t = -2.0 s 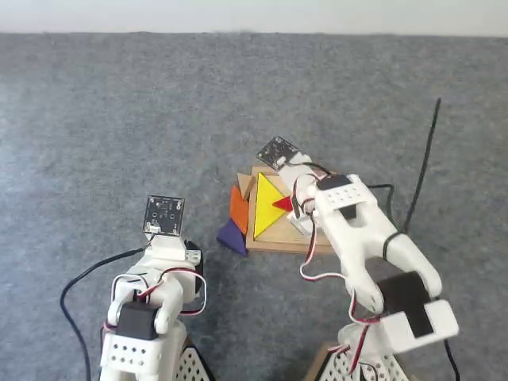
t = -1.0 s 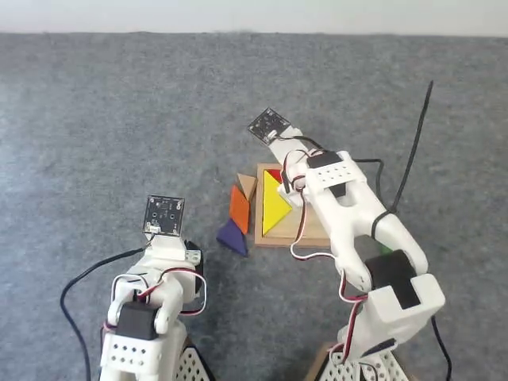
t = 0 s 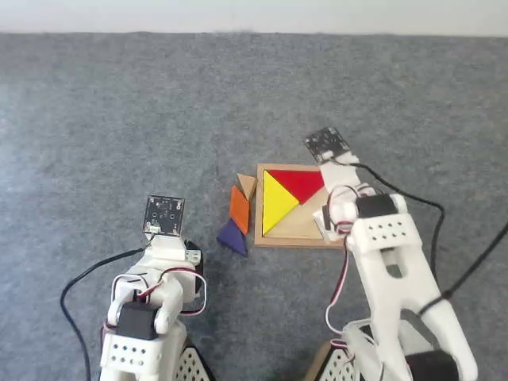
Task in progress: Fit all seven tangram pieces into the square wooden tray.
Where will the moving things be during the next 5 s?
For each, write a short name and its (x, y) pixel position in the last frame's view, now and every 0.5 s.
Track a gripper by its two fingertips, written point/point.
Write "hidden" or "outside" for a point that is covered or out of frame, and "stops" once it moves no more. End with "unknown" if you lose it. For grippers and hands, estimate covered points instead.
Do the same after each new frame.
orange parallelogram: (239, 210) (239, 210) (239, 210) (239, 210) (239, 210) (239, 210) (239, 210) (237, 211) (228, 204) (201, 196) (174, 206)
left gripper: (168, 252)/(181, 253) (168, 252)/(181, 253) (161, 248)/(175, 251) (167, 230)/(183, 235) (208, 193)/(225, 198) (234, 175)/(255, 180) (228, 189)/(251, 196) (223, 200)/(245, 207) (218, 197)/(238, 204) (191, 189)/(210, 196) (163, 196)/(183, 203)
right gripper: (331, 211)/(347, 205) (348, 226)/(363, 221) (364, 231)/(380, 228) (387, 236)/(402, 235) (427, 251)/(441, 252) (451, 260)/(465, 263) stops

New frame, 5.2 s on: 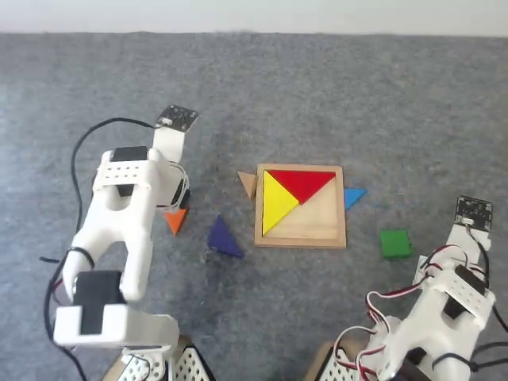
orange parallelogram: (175, 211) (175, 212) (165, 211) (157, 209) (157, 208) (158, 206) (157, 203) (157, 200) (157, 199) (163, 200) (200, 192)
left gripper: (164, 198)/(184, 205) (169, 211)/(191, 220) (158, 199)/(179, 207) (149, 191)/(172, 198) (149, 202)/(178, 208) (143, 203)/(169, 208) (143, 196)/(167, 201) (143, 189)/(166, 193) (146, 190)/(167, 195) (155, 196)/(174, 201) (192, 187)/(212, 193)

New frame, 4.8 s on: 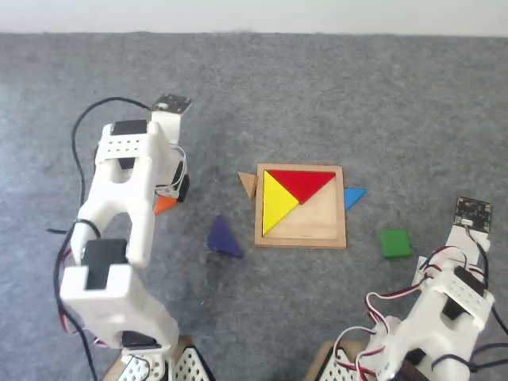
orange parallelogram: (170, 198) (245, 184) (296, 196) (328, 201) (331, 196) (331, 194) (331, 194) (331, 194) (331, 195) (330, 196) (328, 198)
left gripper: (162, 193)/(182, 198) (237, 179)/(256, 186) (288, 190)/(307, 197) (320, 194)/(340, 201) (323, 186)/(348, 194) (256, 143)/(289, 144) (167, 134)/(208, 126) (123, 168)/(163, 156) (118, 180)/(156, 165) (122, 180)/(161, 167) (145, 180)/(184, 175)
right gripper: (449, 260)/(464, 264) (449, 260)/(464, 264) (449, 260)/(464, 264) (449, 260)/(464, 264) (449, 260)/(464, 264) (446, 259)/(461, 262) (414, 239)/(429, 239) (363, 206)/(379, 203) (351, 194)/(367, 191) (345, 186)/(361, 184) (348, 180)/(364, 177)

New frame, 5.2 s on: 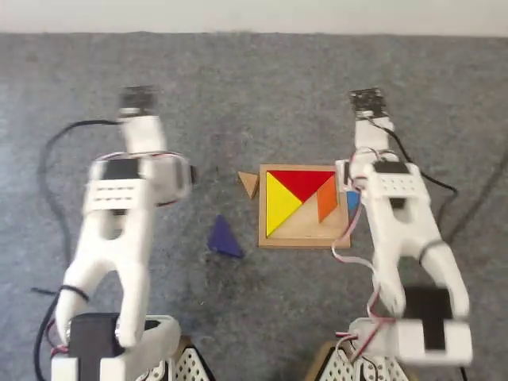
small tan triangle: (249, 183) (249, 183) hidden (247, 183) (231, 175) (214, 167) (207, 163) (205, 159) (200, 155) stops
left gripper: (154, 179)/(194, 178) (219, 182)/(251, 187) (233, 186)/(258, 191) (234, 182)/(252, 186) (220, 174)/(238, 177) (206, 165)/(224, 169) (201, 161)/(223, 166) (201, 160)/(227, 166) (192, 160)/(215, 164) (189, 145)/(210, 147) (186, 148)/(206, 150)
right gripper: (349, 177)/(365, 175) (382, 220)/(397, 219) (381, 226)/(397, 225) stops

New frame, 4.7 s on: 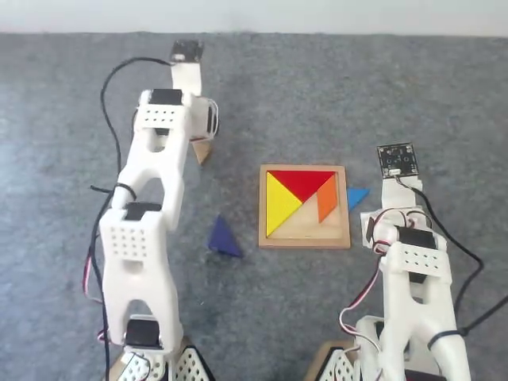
small tan triangle: (202, 149) (198, 156) (185, 154) (181, 155) (182, 159) (189, 167) (248, 187) hidden (320, 206) stops
left gripper: (189, 134)/(210, 136) (184, 157)/(204, 160) (172, 155)/(191, 157) (172, 153)/(193, 161) (175, 156)/(192, 166) (182, 163)/(198, 174) (240, 180)/(256, 191) (294, 200)/(310, 211) (308, 202)/(325, 213) (292, 181)/(313, 190) (290, 192)/(312, 205)
right gripper: (379, 226)/(395, 225) (377, 226)/(393, 225) (377, 226)/(393, 225) (377, 226)/(393, 225) (377, 226)/(393, 225) (377, 226)/(393, 225) (388, 228)/(404, 227) (397, 229)/(412, 229) (396, 229)/(412, 229) (394, 228)/(410, 228) (391, 227)/(407, 227)

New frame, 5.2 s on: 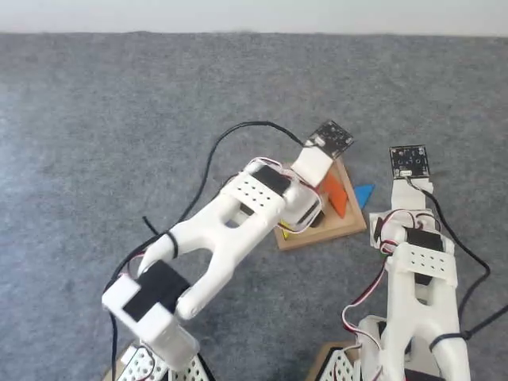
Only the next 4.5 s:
square wooden tray: (311, 202) (313, 201) (313, 201) (313, 201) (313, 201) (313, 200) (317, 197) (317, 197) (313, 202) (300, 210)
large yellow triangle: (288, 205) (290, 205) (290, 205) (290, 205) (290, 205) (290, 205) (295, 205) (295, 205) (291, 208) (277, 207)
orange parallelogram: (335, 194) (337, 192) (337, 192) (337, 192) (337, 191) (337, 190) (341, 183) (341, 183) (337, 189) (327, 205)
small tan triangle: (320, 205) (321, 205) (321, 204) (321, 204) (322, 201) (324, 197) (327, 190) (327, 190) (324, 196) (312, 208)
left gripper: (297, 208)/(318, 223) (309, 194)/(330, 209) (305, 167)/(327, 179) (293, 184)/(315, 199) (293, 201)/(313, 216) (300, 198)/(320, 212) (298, 177)/(318, 190) (292, 194)/(313, 207) (277, 225)/(297, 240) (245, 218)/(266, 232)

